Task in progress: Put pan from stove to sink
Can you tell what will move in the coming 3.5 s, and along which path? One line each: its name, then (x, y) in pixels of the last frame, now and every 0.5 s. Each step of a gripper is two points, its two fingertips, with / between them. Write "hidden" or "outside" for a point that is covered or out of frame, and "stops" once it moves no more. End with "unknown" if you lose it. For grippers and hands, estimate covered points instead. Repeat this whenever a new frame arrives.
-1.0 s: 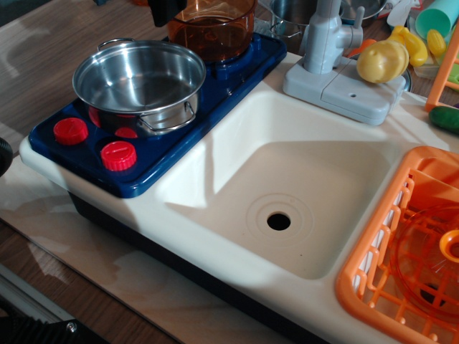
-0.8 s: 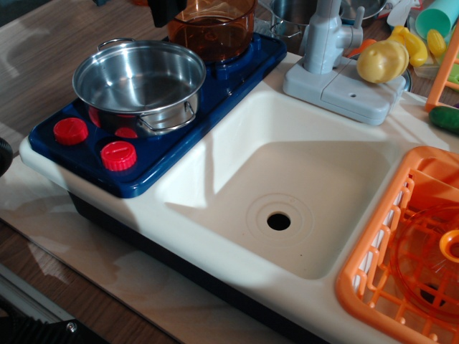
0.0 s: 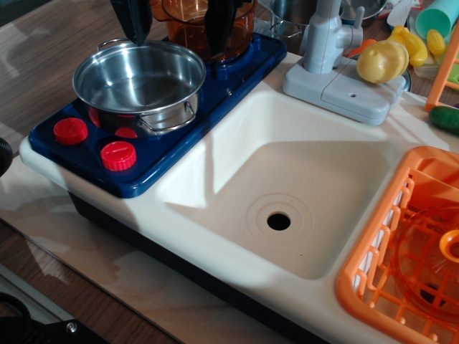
silver metal pan: (139, 87) (139, 87) (139, 87) (132, 86) (157, 87) (217, 99) (252, 149) (275, 198)
black robot gripper: (139, 45)/(215, 57) (154, 70)/(228, 80) (154, 87)/(222, 95) (171, 100)/(207, 111) (205, 103)/(227, 113) (271, 113)/(290, 119) (294, 115)/(330, 120) (304, 116)/(357, 120)

